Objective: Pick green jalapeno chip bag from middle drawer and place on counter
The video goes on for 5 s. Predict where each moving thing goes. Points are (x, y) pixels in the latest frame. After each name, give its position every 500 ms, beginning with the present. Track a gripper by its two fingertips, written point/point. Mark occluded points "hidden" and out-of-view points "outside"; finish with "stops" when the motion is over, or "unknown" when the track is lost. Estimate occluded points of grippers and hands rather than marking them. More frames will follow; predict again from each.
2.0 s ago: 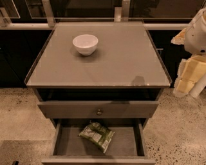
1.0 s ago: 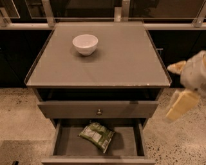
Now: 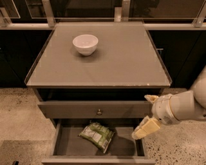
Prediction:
robot gripper: (145, 96)/(133, 137) (146, 105)/(133, 147) (144, 120)/(131, 158) (141, 123)/(128, 159) (138, 127)/(124, 160) (136, 129)/(122, 160) (136, 130)/(122, 161) (130, 126)/(116, 157) (120, 121)/(107, 153) (121, 121)/(107, 153) (114, 122)/(100, 153)

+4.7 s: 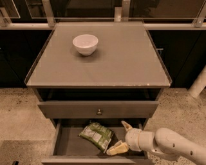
green jalapeno chip bag: (97, 136) (97, 136) (97, 136) (97, 136) (97, 136) (97, 136) (97, 136) (97, 136) (96, 137) (94, 137) (93, 137)
robot gripper: (122, 121)/(108, 153) (110, 122)/(97, 153) (105, 121)/(93, 152) (104, 120)/(92, 150) (103, 120)/(91, 149) (104, 121)/(92, 149) (104, 122)/(93, 150) (105, 123)/(93, 150) (103, 126)/(94, 147) (101, 129)/(94, 143) (100, 129)/(94, 143)

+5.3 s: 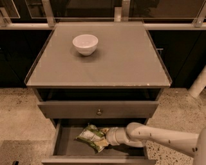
green jalapeno chip bag: (93, 137) (98, 137) (104, 137) (108, 135) (108, 131) (109, 128) (108, 126) (105, 114) (104, 109) (109, 95) (114, 79)
robot gripper: (99, 130)/(94, 143) (105, 130)/(100, 144) (111, 130)/(105, 144) (115, 128)/(109, 143) (115, 122)/(110, 139) (116, 119)/(111, 137) (116, 116)/(112, 135) (112, 102)/(109, 123) (110, 97)/(108, 118) (116, 83)/(114, 104) (122, 67)/(118, 88)

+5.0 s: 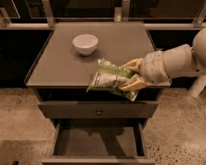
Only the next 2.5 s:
green jalapeno chip bag: (114, 79) (116, 69) (118, 62) (120, 60) stops
robot gripper: (122, 67)/(118, 88) (126, 57)/(121, 78) (129, 52)/(122, 71) (131, 51)/(124, 69) stops

